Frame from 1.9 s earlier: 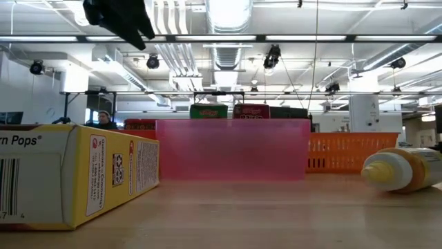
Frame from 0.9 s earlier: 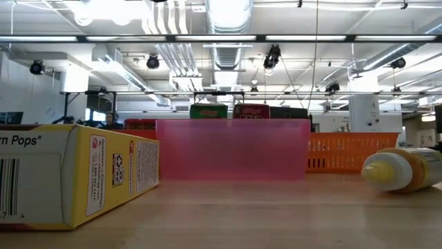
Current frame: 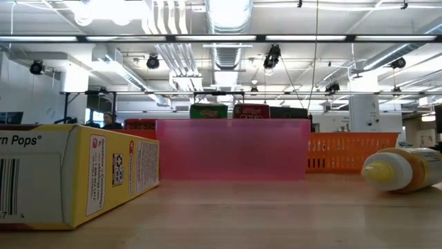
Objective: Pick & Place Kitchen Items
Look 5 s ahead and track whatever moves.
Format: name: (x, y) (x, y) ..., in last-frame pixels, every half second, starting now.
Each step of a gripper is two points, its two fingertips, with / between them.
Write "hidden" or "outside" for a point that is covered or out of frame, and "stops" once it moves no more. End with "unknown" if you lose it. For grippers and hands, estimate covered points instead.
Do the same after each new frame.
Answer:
brown taco mix packet: hidden hidden hidden hidden hidden (194, 3) (168, 16) (142, 28) (139, 51) (135, 74) (135, 101)
robot's left gripper: outside outside outside outside outside outside outside (145, 16)/(145, 16) (144, 29)/(144, 29) (141, 54)/(141, 54) (139, 81)/(139, 81)
robot's right gripper: outside outside outside outside outside (379, 43)/(375, 43) outside (313, 21)/(318, 28) (306, 39)/(310, 42) stops

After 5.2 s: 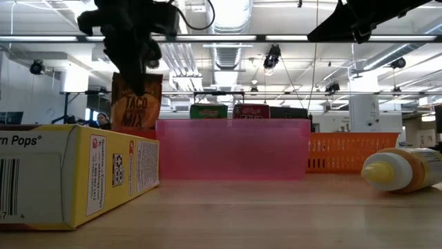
brown taco mix packet: (136, 112) (142, 129) (138, 129) stops
robot's left gripper: (140, 93)/(140, 93) (146, 112)/(146, 112) (148, 113)/(146, 113) (155, 87)/(151, 85) (148, 54)/(146, 49) (147, 26)/(148, 22) (123, 25)/(129, 21) (99, 60)/(106, 61) (87, 80)/(93, 82) (91, 100)/(97, 103) (71, 129)/(78, 131)
robot's right gripper: (307, 40)/(308, 41) (307, 40)/(308, 41) (306, 40)/(308, 42) (307, 43)/(309, 46) (307, 44)/(309, 45) (311, 49)/(310, 50) (311, 51)/(311, 52) (310, 46)/(310, 47) (310, 48)/(310, 49) (311, 47)/(311, 49) (314, 54)/(314, 56)

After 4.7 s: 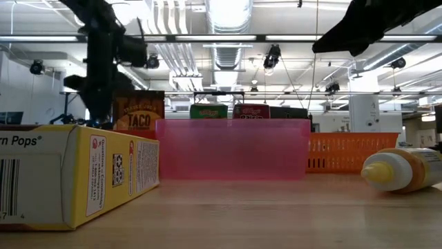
robot's left gripper: (92, 118)/(99, 119) (67, 132)/(74, 134) (66, 132)/(73, 134) (59, 135)/(74, 135) (52, 146)/(69, 148) (50, 156)/(68, 158) (57, 160)/(75, 161) (65, 156)/(83, 157) (66, 160)/(82, 161) (70, 161)/(78, 162) (81, 159)/(87, 159)
robot's right gripper: (313, 50)/(312, 52) (314, 54)/(314, 56) (316, 58)/(315, 59) (318, 66)/(317, 67) stops

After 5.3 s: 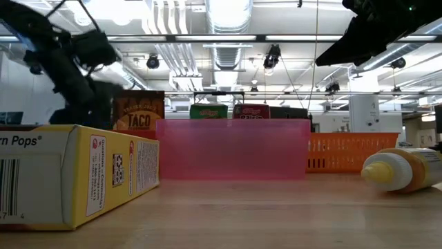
robot's left gripper: (106, 139)/(111, 136) (139, 70)/(141, 64) (166, 17)/(163, 4) (184, 19)/(180, 5) (171, 24)/(166, 7) (167, 15)/outside (163, 16)/outside (166, 14)/outside (170, 9)/outside (176, 2)/outside outside
robot's right gripper: (316, 64)/(316, 65) (311, 46)/(309, 50) outside outside outside (214, 13)/(203, 9) (203, 18)/(192, 10) (198, 2)/outside outside outside outside

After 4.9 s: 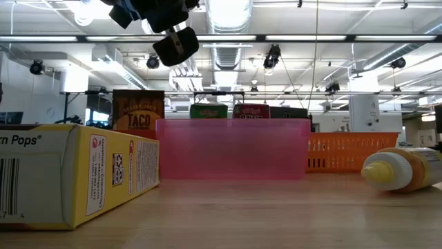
robot's left gripper: outside outside outside outside (184, 2)/outside outside outside outside outside outside outside
robot's right gripper: outside (198, 0)/outside (201, 4)/outside outside outside outside outside outside outside stops

